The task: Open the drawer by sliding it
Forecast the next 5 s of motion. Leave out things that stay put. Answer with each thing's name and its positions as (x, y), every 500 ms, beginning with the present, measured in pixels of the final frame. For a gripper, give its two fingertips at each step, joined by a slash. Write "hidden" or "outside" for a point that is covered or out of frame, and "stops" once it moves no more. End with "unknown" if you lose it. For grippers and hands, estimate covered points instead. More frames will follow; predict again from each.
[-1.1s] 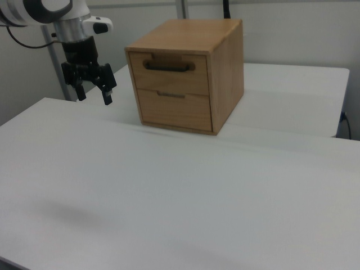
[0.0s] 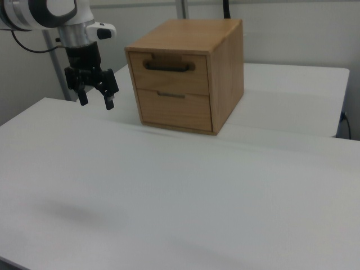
wooden drawer with black handle: (170, 73) (170, 73) (170, 73) (170, 73) (170, 73) (170, 73) (170, 73) (170, 73) (169, 74) (163, 79) (157, 85)
gripper: (111, 108)/(87, 104) (111, 116)/(96, 109) (124, 100)/(124, 84) (143, 94)/(149, 72) (156, 82)/(160, 58) (163, 81)/(165, 63) (164, 75)/(165, 65) (165, 72)/(165, 67) (164, 72)/(165, 68) (155, 80)/(155, 75) (141, 92)/(142, 87)

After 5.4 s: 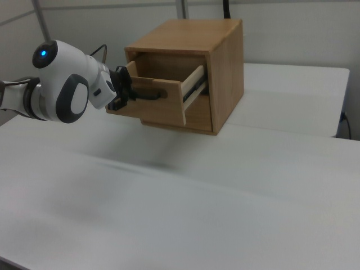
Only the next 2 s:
gripper: (134, 98)/(135, 94) (124, 104)/(131, 80) (114, 92)/(121, 66) (97, 95)/(85, 83) (94, 111)/(68, 112)

